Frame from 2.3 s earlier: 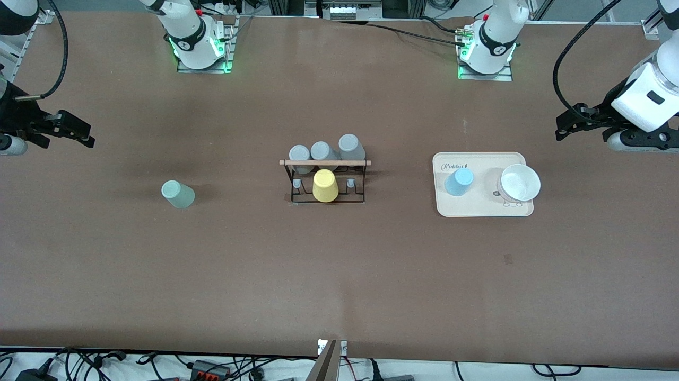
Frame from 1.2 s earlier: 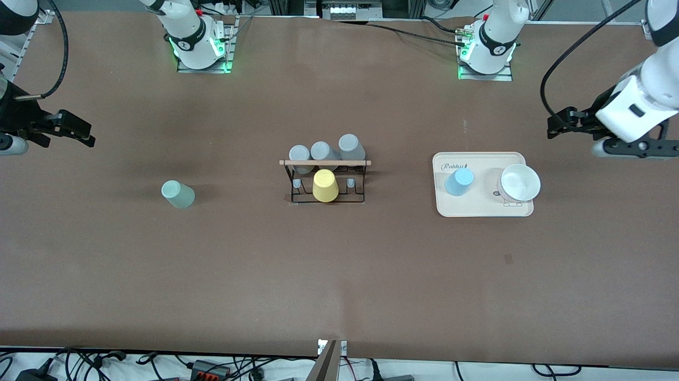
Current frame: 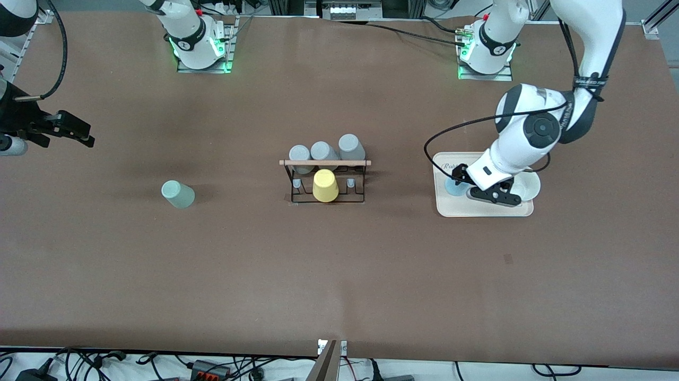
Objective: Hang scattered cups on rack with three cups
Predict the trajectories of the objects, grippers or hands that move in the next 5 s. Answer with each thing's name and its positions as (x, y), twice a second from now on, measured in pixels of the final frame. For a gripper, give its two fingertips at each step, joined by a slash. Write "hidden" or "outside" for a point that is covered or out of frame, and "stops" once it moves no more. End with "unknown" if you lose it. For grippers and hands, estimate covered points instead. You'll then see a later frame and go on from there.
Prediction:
light blue cup: (459, 181) (459, 184) (458, 186) (454, 192) (418, 196) (366, 194) (360, 192) (354, 190) stops
robot's left gripper: (458, 183)/(487, 188) (450, 176)/(478, 181) (453, 177)/(472, 180) (459, 183)/(480, 187) (402, 188)/(426, 190) (349, 177)/(371, 173) (345, 176)/(367, 171) (344, 177)/(365, 172) (337, 180)/(358, 176) stops

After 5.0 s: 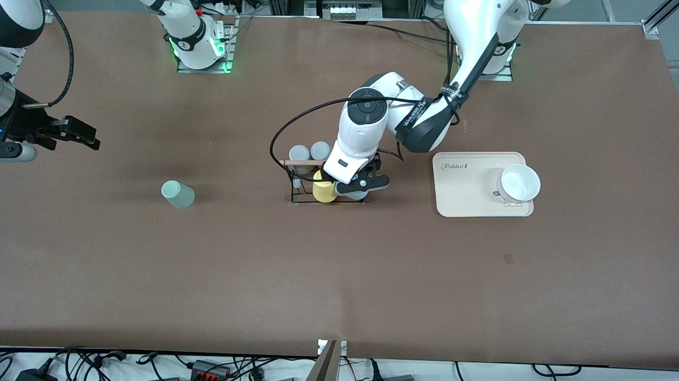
mint green cup: (178, 194) (178, 194) (178, 194) (178, 194) (178, 194) (178, 194) (178, 194) (178, 194) (177, 194) (176, 201) (203, 194)
robot's left gripper: (332, 180)/(363, 174) (346, 187)/(378, 184) (402, 201)/(439, 199) (492, 196)/(534, 197) (546, 168)/(591, 171) (579, 145)/(623, 148) stops
robot's right gripper: (56, 146)/(96, 146) (64, 149)/(103, 149) (88, 165)/(124, 164) (113, 182)/(146, 182) (140, 182)/(169, 182) (153, 191)/(182, 192) (155, 190)/(184, 191) (157, 189)/(185, 191) (163, 189)/(183, 191) (161, 195)/(181, 196) (177, 185)/(201, 185)

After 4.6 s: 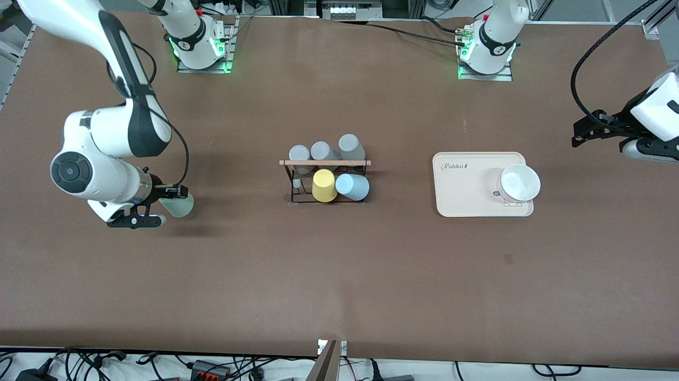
mint green cup: (176, 202) (211, 192) (263, 188) (296, 187) (301, 186) (298, 186) (299, 190) (300, 192) (300, 189) stops
robot's right gripper: (161, 195)/(182, 195) (195, 180)/(219, 182) (257, 174)/(279, 179) (283, 175)/(304, 181) (287, 173)/(308, 179) (285, 173)/(305, 180) (285, 174)/(305, 181) (280, 175)/(308, 185) (264, 183)/(294, 195) (184, 208)/(216, 218) (120, 200)/(157, 209)

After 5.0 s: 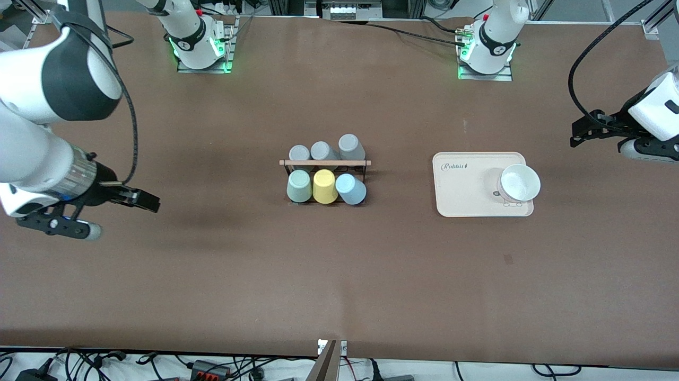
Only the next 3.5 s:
robot's right gripper: (116, 199)/(154, 208) (30, 187)/(74, 190) (32, 164)/(76, 165) (56, 146)/(96, 147) stops

